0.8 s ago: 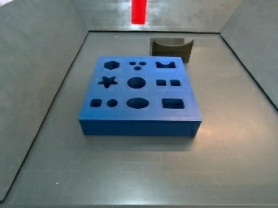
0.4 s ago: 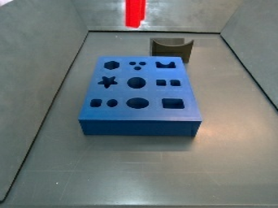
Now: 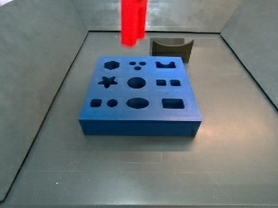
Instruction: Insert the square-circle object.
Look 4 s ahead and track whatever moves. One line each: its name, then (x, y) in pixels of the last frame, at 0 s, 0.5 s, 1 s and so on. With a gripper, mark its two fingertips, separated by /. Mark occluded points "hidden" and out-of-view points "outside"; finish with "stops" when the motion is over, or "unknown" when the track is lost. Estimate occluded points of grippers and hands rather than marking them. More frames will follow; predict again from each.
red square-circle peg: (134, 15) (107, 47) (100, 67) (97, 76) (97, 79) (98, 82) (100, 85) (100, 91) (102, 97)
gripper: outside (114, 44)/(98, 37) (104, 68)/(96, 57) (98, 74)/(98, 62) (87, 87)/(91, 73) (93, 84)/(97, 71) (97, 86)/(101, 74) (96, 96)/(101, 84) (97, 104)/(102, 91)

